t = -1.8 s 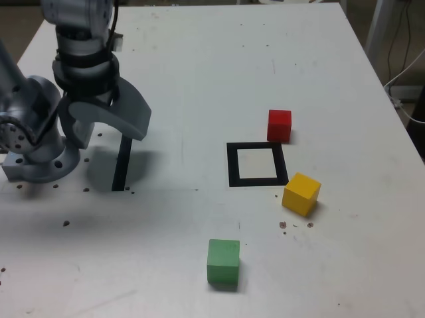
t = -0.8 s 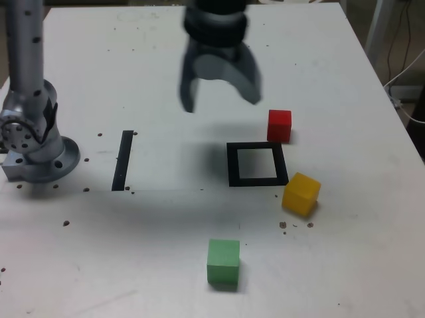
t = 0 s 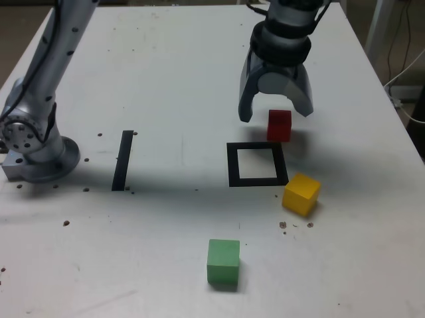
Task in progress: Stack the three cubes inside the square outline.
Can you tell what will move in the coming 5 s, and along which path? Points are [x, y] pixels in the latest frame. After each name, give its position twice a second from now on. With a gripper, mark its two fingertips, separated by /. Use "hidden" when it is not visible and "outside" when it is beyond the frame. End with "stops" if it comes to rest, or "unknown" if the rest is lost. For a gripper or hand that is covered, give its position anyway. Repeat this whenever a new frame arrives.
red cube: [280, 126] [277, 126] [275, 125] [271, 123] [239, 144] [246, 155] [251, 156] [252, 155] stops
gripper: [299, 124]/[249, 113] [288, 136]/[252, 129] [287, 136]/[260, 131] [280, 136]/[264, 133] [243, 146]/[225, 143] [256, 167]/[237, 164] [266, 166]/[242, 163] [281, 164]/[242, 159] [292, 162]/[236, 155] [307, 157]/[245, 149] [335, 213]/[274, 182]

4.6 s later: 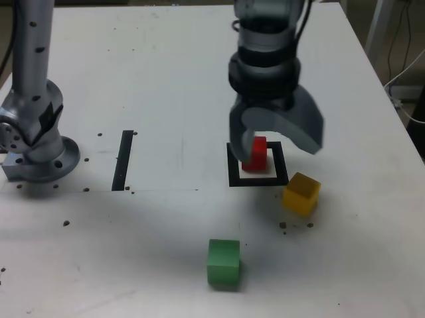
yellow cube: [301, 194] [301, 194] [301, 194] [301, 194] [298, 192] [291, 182] [247, 127] [246, 128] [246, 129] [249, 131] [254, 133]
gripper: [317, 162]/[252, 151] [332, 214]/[273, 181] [328, 226]/[282, 198] [305, 210]/[288, 201] [294, 197]/[289, 194] [284, 184]/[282, 182] [243, 131]/[239, 130] [243, 133]/[239, 132] [243, 132]/[238, 132] [256, 141]/[247, 140] [291, 145]/[244, 139]

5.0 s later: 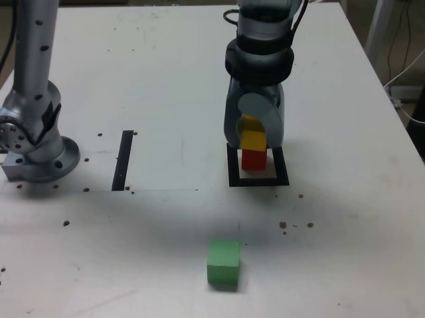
green cube: [223, 262] [223, 262] [223, 262] [223, 262] [223, 262] [223, 257] [221, 235] [220, 213] [224, 185] [236, 148] [248, 112]
gripper: [291, 145]/[244, 139] [294, 144]/[235, 135] [262, 162]/[198, 151] [246, 239]/[170, 235] [246, 254]/[182, 252] [238, 259]/[195, 257] [228, 260]/[199, 258] [209, 253]/[201, 253] [229, 162]/[221, 161] [249, 98]/[242, 97] [248, 105]/[241, 104]

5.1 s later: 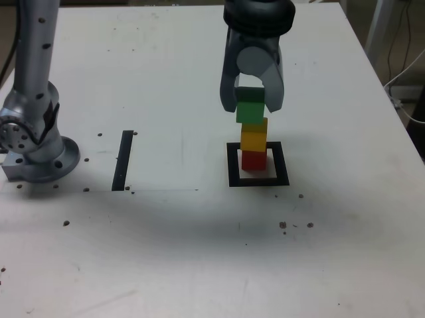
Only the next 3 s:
green cube: [250, 105] [252, 108] [254, 113] stops
gripper: [248, 106]/[241, 105] [249, 109]/[240, 107] [273, 118]/[243, 114] [299, 122]/[238, 112] [289, 121]/[226, 109] [220, 119]/[157, 103] [166, 134]/[108, 118]

